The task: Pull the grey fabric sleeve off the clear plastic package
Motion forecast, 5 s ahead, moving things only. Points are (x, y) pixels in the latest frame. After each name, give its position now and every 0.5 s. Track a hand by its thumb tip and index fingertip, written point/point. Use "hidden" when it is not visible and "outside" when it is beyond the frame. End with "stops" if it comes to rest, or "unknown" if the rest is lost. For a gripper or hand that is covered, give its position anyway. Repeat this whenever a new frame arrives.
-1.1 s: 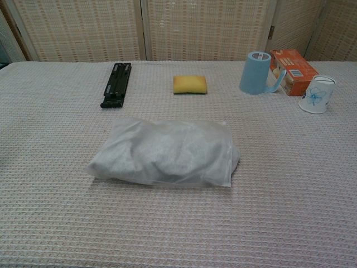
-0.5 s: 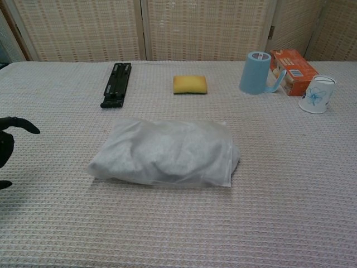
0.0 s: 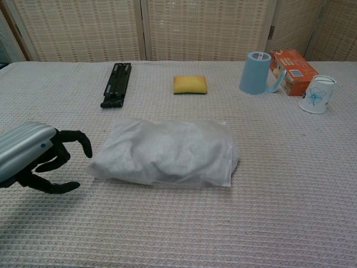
translucent plastic bag: (166, 153) (166, 153) (168, 153) (175, 153) (179, 152) (179, 151) (179, 151) (177, 150) (173, 149) (173, 145) (149, 142)
folded grey fabric garment: (168, 154) (169, 154) (171, 154) (178, 153) (181, 153) (182, 152) (181, 151) (183, 151) (188, 151) (227, 147) (273, 145)
left robot hand: (80, 184)/(90, 157) (98, 173)/(104, 153) (108, 171)/(109, 163) (117, 175)/(117, 168) (121, 174)/(121, 167) (123, 170)/(122, 162) (123, 167)/(122, 160) (117, 163)/(116, 156) (107, 157)/(107, 149) (98, 149)/(94, 145) (73, 138)/(70, 135)
right robot hand: outside outside outside outside (300, 147)/(288, 130) (261, 153)/(252, 132) (242, 160)/(234, 138) (247, 154)/(242, 139) (262, 140)/(261, 133) (305, 123)/(304, 119) (334, 113)/(332, 108)

